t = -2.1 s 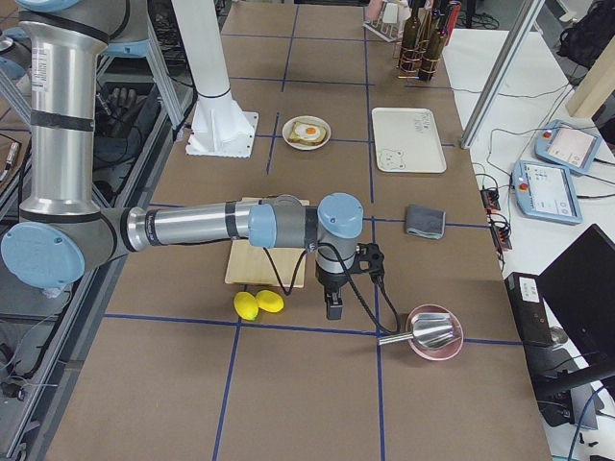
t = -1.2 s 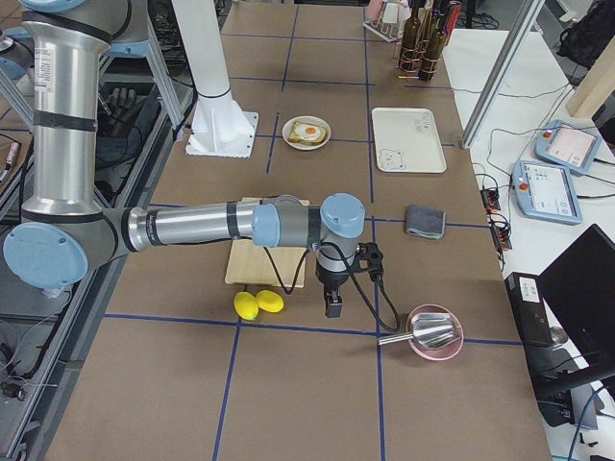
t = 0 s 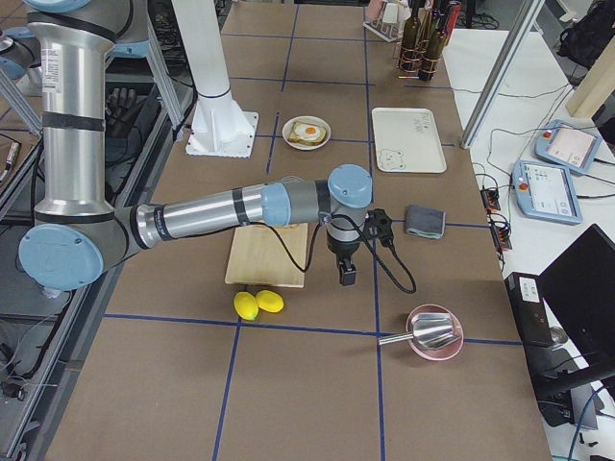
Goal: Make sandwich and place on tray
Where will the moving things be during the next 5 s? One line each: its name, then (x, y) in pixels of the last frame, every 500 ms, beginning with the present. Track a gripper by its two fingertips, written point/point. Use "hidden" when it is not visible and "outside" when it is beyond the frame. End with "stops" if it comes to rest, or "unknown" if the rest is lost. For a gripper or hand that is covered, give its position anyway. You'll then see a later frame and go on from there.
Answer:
plain bread slice: hidden hidden hidden hidden (285, 214) (285, 214) (285, 214) (284, 208) (283, 201) (282, 185) (290, 156)
robot's right gripper: (336, 251)/(344, 281) (335, 227)/(341, 256) (316, 210)/(319, 235) (295, 206)/(295, 228) (285, 213)/(285, 231) (283, 212)/(283, 230) (281, 214)/(282, 227) (282, 221)/(282, 221) (278, 208)/(278, 208) (278, 181)/(278, 182) (291, 143)/(291, 144)

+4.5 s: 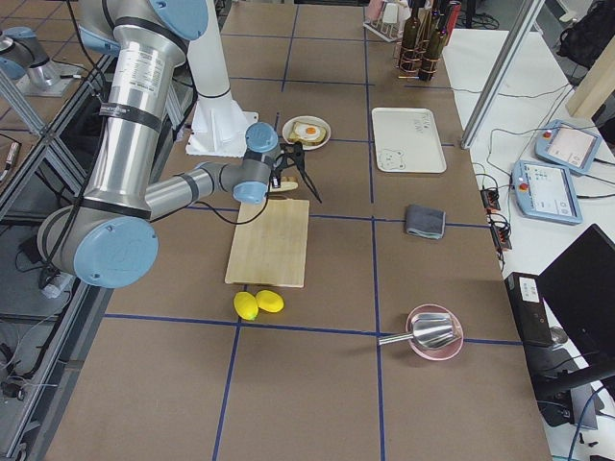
plain bread slice: (282, 184) (290, 154) (299, 124) (305, 112) (307, 116) (307, 119) (306, 122) stops
robot's right gripper: (279, 179)/(279, 179) (292, 141)/(292, 141) (302, 107)/(302, 108) (303, 111)/(303, 111) (307, 113)/(307, 114) (309, 119)/(309, 119) (308, 128)/(308, 128) (304, 131)/(304, 131) (306, 120)/(306, 134) (319, 123)/(320, 141) (339, 147)/(345, 166)

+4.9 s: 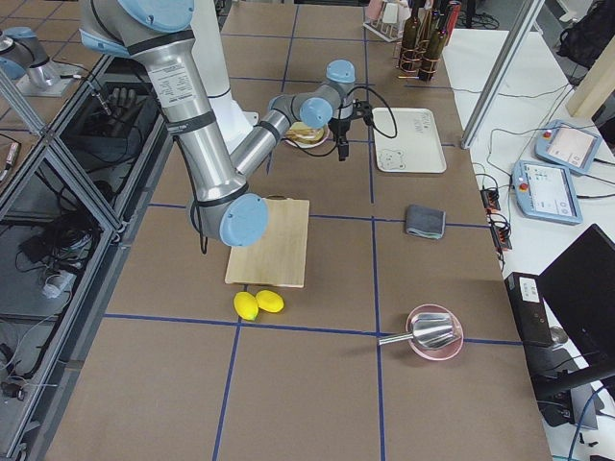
robot's left gripper: outside outside outside (361, 19)/(355, 24) (347, 59)/(343, 65) (330, 89)/(327, 96) (319, 101)/(318, 108) (312, 108)/(312, 112) (309, 114)/(309, 117) (308, 117)/(308, 120) (308, 119)/(308, 120)
robot's right gripper: (337, 143)/(342, 161) (346, 194)/(358, 216) (320, 260)/(331, 288) (299, 284)/(306, 315) (298, 285)/(306, 316) (298, 285)/(305, 317) (298, 285)/(305, 317) (298, 289)/(304, 321) stops

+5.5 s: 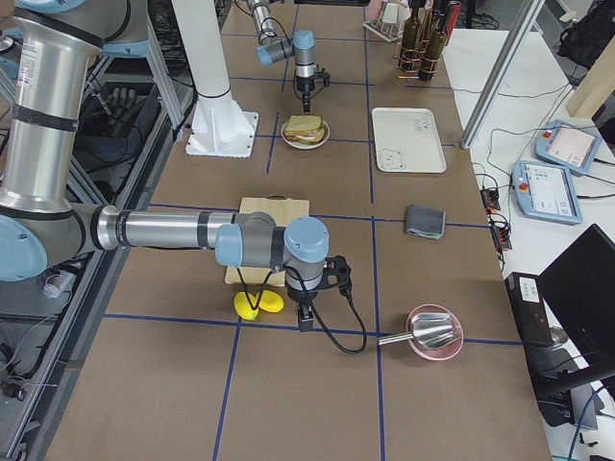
plain bread slice: (304, 123) (306, 121) (308, 119) (320, 112) (340, 101) (359, 105) (377, 111) (389, 115) (396, 119) (404, 123) (405, 125)
round white plate: (306, 134) (308, 131) (309, 129) (321, 122) (341, 111) (360, 114) (378, 120) (390, 125) (397, 128) (405, 132) (406, 134)
bread slice with fried egg: (306, 132) (308, 130) (309, 128) (321, 121) (341, 110) (360, 114) (378, 119) (390, 124) (397, 127) (405, 131) (406, 133)
robot's left gripper: (308, 120)/(308, 121) (308, 120)/(308, 120) (308, 117)/(308, 117) (321, 106)/(321, 106) (342, 98)/(342, 98) (360, 101)/(360, 101) (378, 105)/(378, 106) (393, 111)/(393, 111) (399, 115)/(400, 115) stops

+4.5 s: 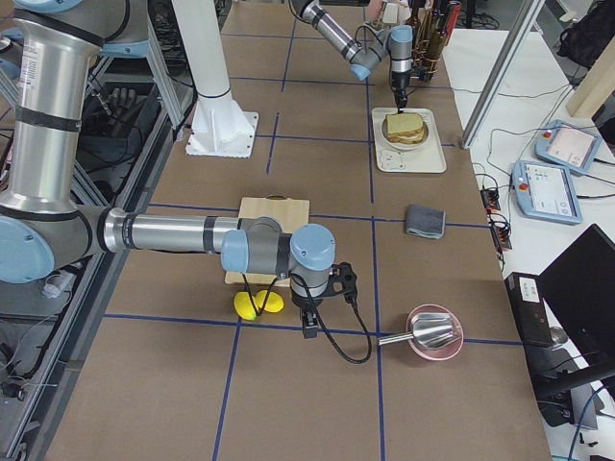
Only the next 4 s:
robot's left gripper: (400, 117)/(400, 117) (401, 116)/(403, 118) (405, 106)/(409, 112) (397, 83)/(396, 90) (377, 52)/(372, 60) (373, 18)/(367, 27) outside/(355, 9) outside outside

